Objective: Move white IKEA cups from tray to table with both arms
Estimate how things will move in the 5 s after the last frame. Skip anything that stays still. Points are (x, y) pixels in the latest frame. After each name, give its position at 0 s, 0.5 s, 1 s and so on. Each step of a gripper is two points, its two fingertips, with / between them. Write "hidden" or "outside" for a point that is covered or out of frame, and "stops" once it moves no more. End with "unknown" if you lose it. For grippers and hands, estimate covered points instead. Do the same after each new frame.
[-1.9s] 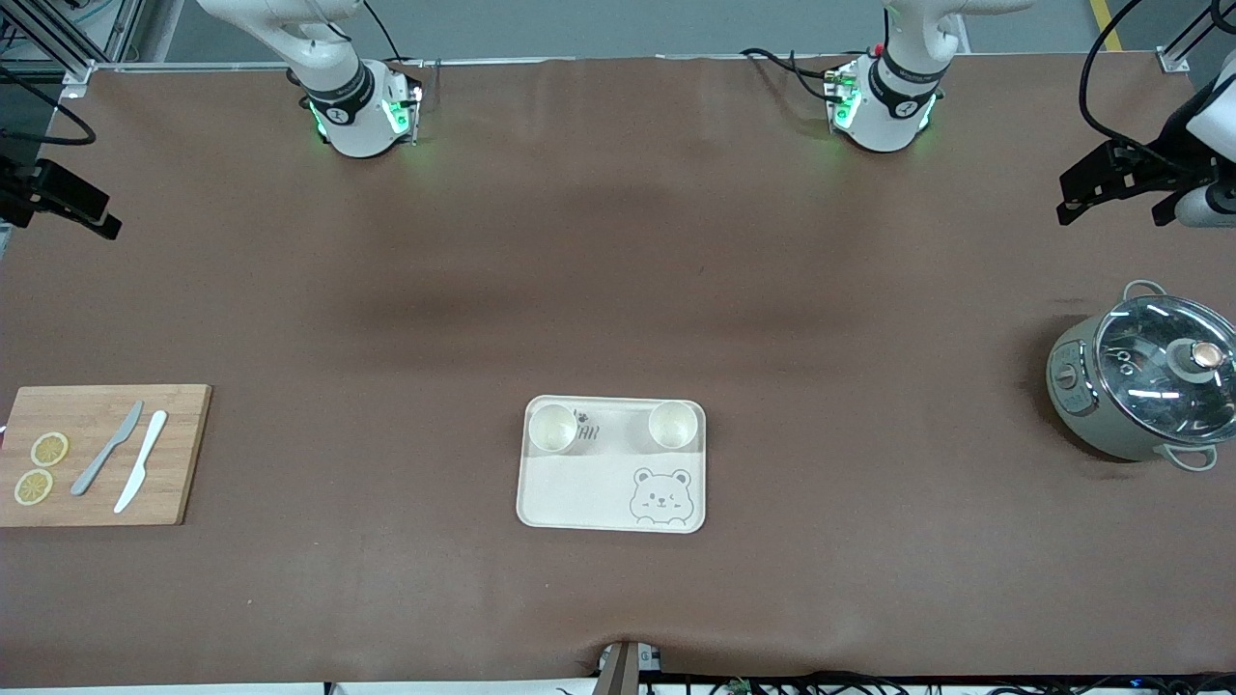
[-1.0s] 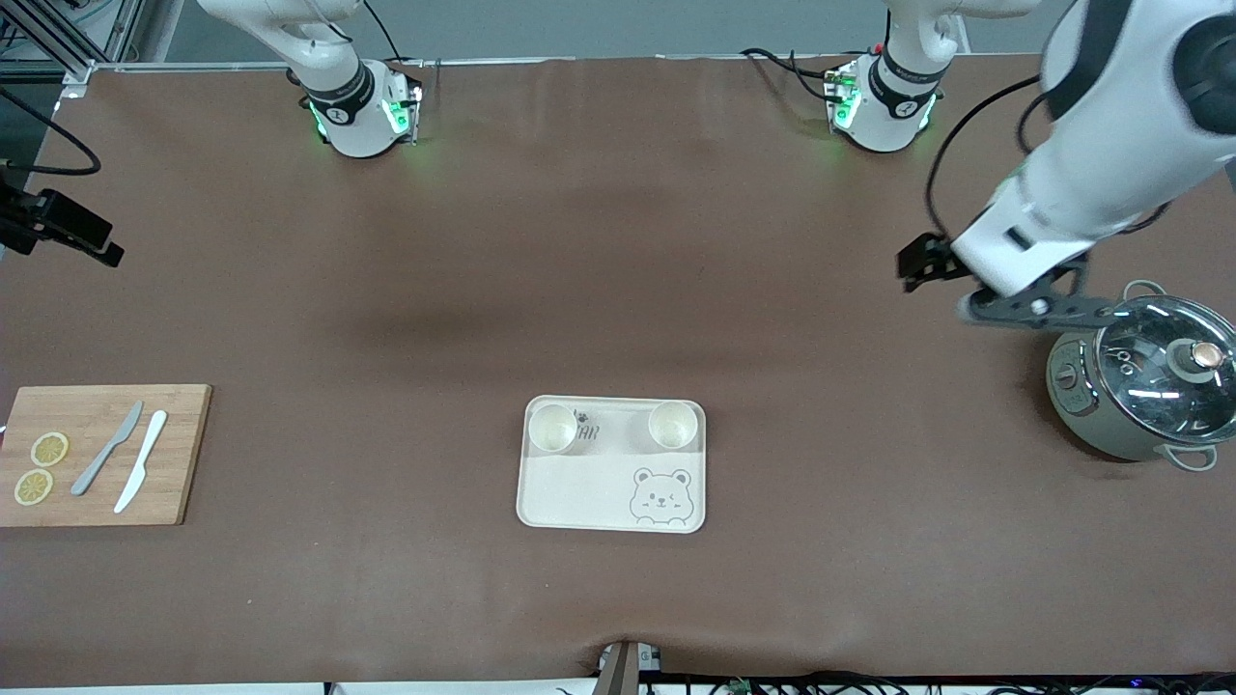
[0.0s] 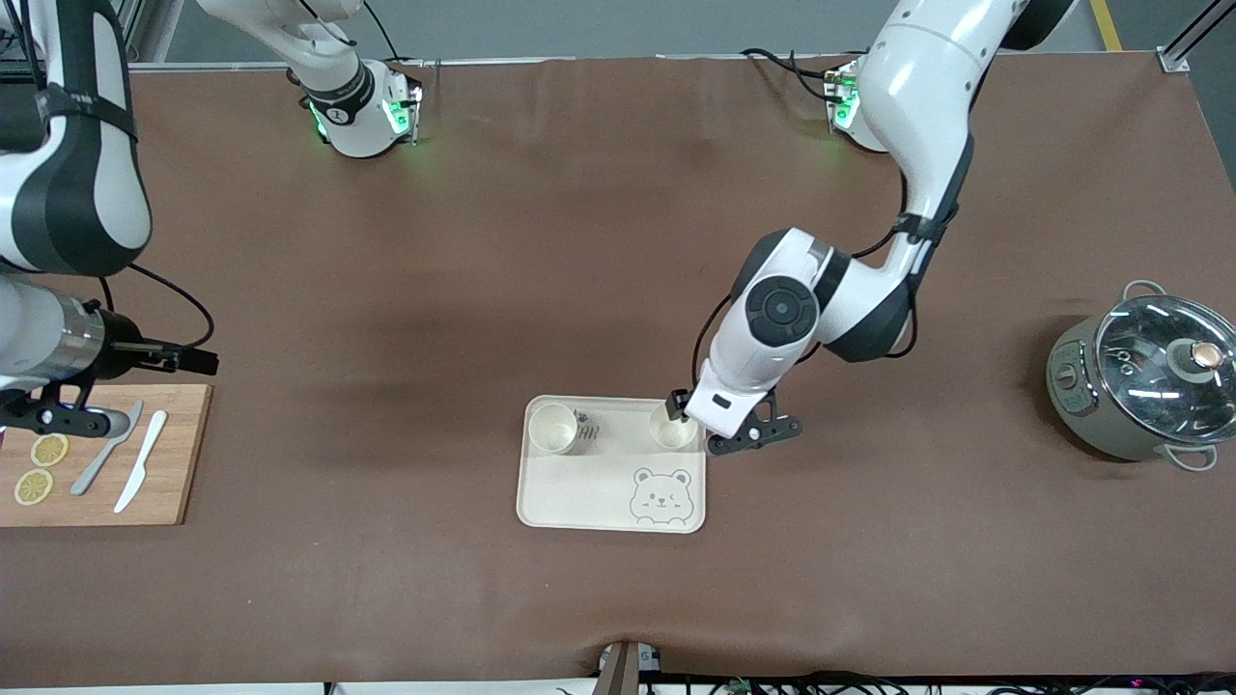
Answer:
white cup: (552, 427) (552, 427) (552, 427) (552, 427) (552, 427) (553, 428) (541, 427) (466, 420) (345, 407) (286, 394) (277, 385)
white cup: (672, 425) (672, 425) (717, 426) (770, 428) (823, 430) (883, 412) (924, 394) (905, 390) (898, 391) stops
robot's left gripper: (682, 416)/(734, 404) (680, 422)/(713, 414) (685, 421)/(703, 418) (696, 433)/(698, 432) (816, 436)/(818, 436) (951, 407)/(953, 407) (933, 392)/(935, 392) (919, 394)/(921, 394) (909, 396)/(914, 396) (912, 410)/(954, 409) (998, 353)/(1070, 351)
robot's right gripper: (144, 356)/(212, 366) (223, 396)/(280, 405) (340, 404)/(390, 424) (432, 404)/(481, 427) (502, 406)/(542, 425) (541, 412)/(553, 418) (540, 424)/(541, 424) (446, 409)/(448, 409) (318, 403)/(320, 403) (254, 391)/(256, 391) (254, 384)/(255, 384)

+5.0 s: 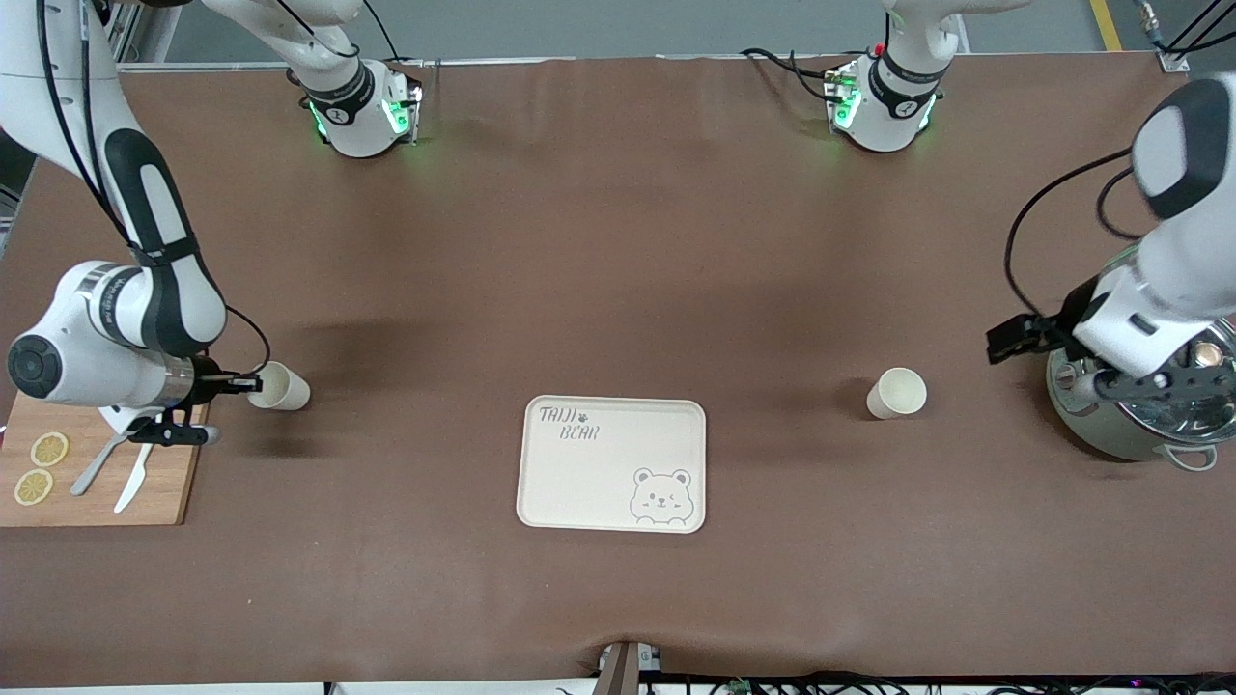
robot's left gripper: (990, 360)/(1061, 358) (1042, 279)/(1125, 276) (1036, 237)/(1121, 234) (1051, 244)/(1136, 240) (1058, 242)/(1144, 238) (1070, 239)/(1156, 233) (1063, 229)/(1148, 223) (1058, 229)/(1142, 222) (1062, 215)/(1148, 207) (1064, 211)/(1151, 204) (1048, 207)/(1135, 202)
robot's right gripper: (257, 385)/(258, 385) (242, 375)/(245, 375) (205, 371)/(243, 371) (112, 374)/(169, 372) (58, 343)/(126, 336) (18, 273)/(96, 270) (51, 234)/(132, 234) (55, 233)/(133, 236) (48, 232)/(127, 236) stops

